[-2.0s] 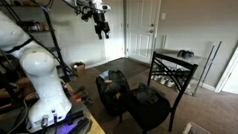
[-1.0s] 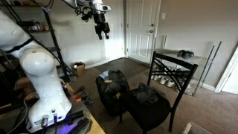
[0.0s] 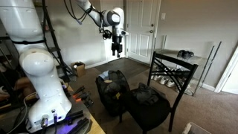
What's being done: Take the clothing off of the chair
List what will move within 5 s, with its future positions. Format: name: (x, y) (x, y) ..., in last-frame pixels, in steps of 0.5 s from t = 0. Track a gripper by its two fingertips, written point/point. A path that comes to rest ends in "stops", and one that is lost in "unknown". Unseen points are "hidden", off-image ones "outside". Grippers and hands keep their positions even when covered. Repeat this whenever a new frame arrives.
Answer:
gripper: (118, 58)/(114, 56) (125, 62)/(122, 59) (132, 65)/(130, 62) (134, 66)/(134, 62) (134, 66)/(134, 62) (134, 68)/(134, 64) (135, 74)/(137, 71) (138, 80)/(142, 77) (139, 82)/(144, 80) (139, 82)/(144, 79) (139, 84)/(144, 81)

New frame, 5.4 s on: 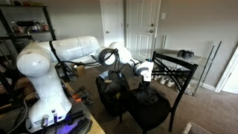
gray garment: (148, 94) (148, 94) (148, 94) (148, 94) (148, 95) (149, 95) (149, 95) (146, 93) (144, 91) (142, 90) (142, 90)
gripper: (141, 90)/(146, 86) (143, 91)/(149, 88) (143, 94)/(149, 90) (144, 94)/(147, 92) (145, 93)/(145, 93) (146, 91)/(146, 91) (143, 87)/(143, 87) (141, 85)/(141, 85) (140, 81)/(140, 81) (139, 79)/(139, 79) (139, 79)/(139, 79)

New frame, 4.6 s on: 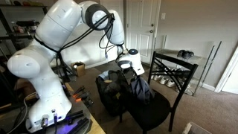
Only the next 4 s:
gray garment: (141, 90) (142, 90) (140, 88) (137, 82) (128, 75) (119, 68) (109, 63) (113, 74) (115, 79)
gripper: (139, 79)/(139, 79) (139, 79)/(139, 79) (139, 79)/(139, 79) (136, 72)/(136, 72) (125, 64)/(125, 64) (115, 58)/(115, 58) (107, 53)/(107, 53) (108, 55)/(108, 54) (111, 58)/(110, 54)

